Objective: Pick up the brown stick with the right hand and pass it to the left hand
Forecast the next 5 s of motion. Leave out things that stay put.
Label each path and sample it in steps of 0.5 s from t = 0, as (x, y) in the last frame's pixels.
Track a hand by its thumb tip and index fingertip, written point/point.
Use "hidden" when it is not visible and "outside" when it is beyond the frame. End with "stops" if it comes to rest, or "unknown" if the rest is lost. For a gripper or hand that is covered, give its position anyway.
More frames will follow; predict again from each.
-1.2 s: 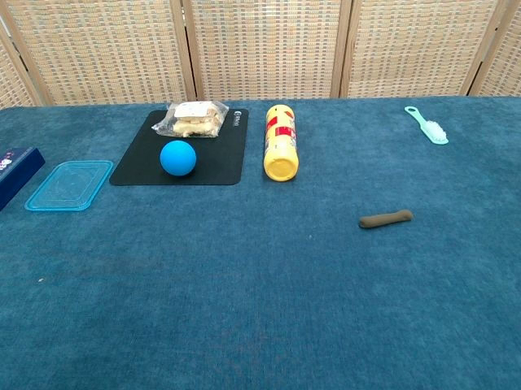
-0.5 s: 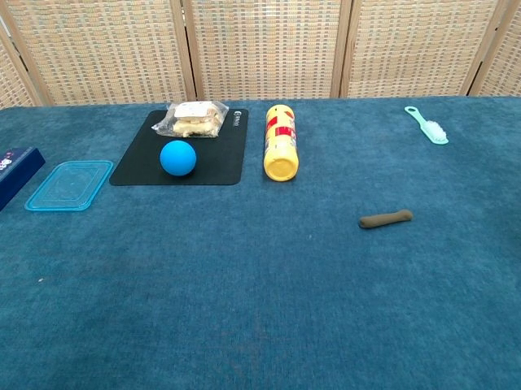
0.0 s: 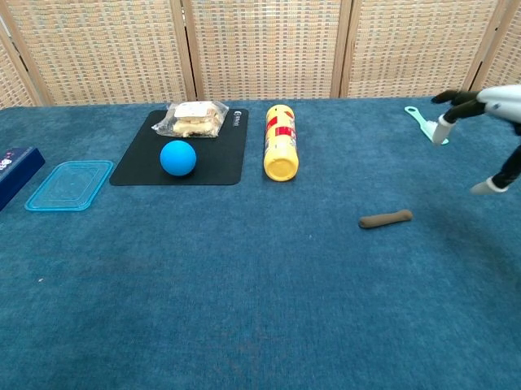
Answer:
brown clay stick: (386, 219) (386, 219) (386, 219) (386, 220) (391, 217) (372, 186) (293, 155) (243, 164) (239, 168) (244, 169) (246, 170)
left robot hand: outside outside outside outside outside outside (89, 160)/(146, 46) (181, 149)/(226, 83) (202, 158)/(238, 116) (208, 169)/(235, 139) (227, 174)/(245, 154)
right robot hand: (472, 190)/(437, 143) (428, 214)/(408, 186) (408, 222)/(396, 205) (403, 224)/(395, 212) (405, 220)/(400, 210) (385, 192)/(382, 182) (311, 167)/(312, 158) (262, 178)/(263, 169) (258, 182)/(259, 173) (262, 182)/(263, 173) (265, 184)/(266, 174)

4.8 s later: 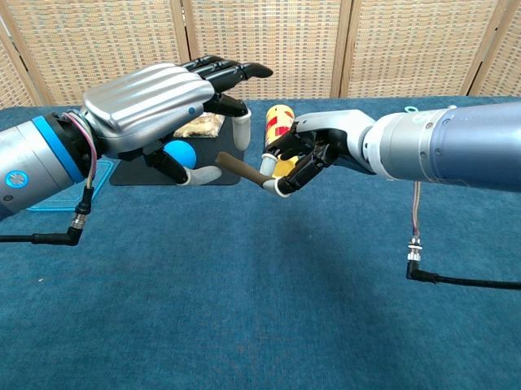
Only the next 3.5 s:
brown clay stick: (245, 171) (248, 169) (253, 168) (253, 166) (255, 166) (259, 161) (253, 155) (210, 143)
left robot hand: (220, 171)/(242, 148) (238, 177)/(251, 163) (241, 175)/(254, 163) (245, 172)/(259, 161) (247, 171)/(257, 162) (249, 164)/(257, 156) (238, 155)/(245, 148) (191, 141)/(196, 135)
right robot hand: (264, 184)/(265, 175) (267, 184)/(268, 174) (272, 180)/(273, 171) (272, 180)/(274, 171) (274, 179)/(275, 170) (277, 175)/(279, 167) (288, 163)/(289, 156) (318, 151)/(320, 144)

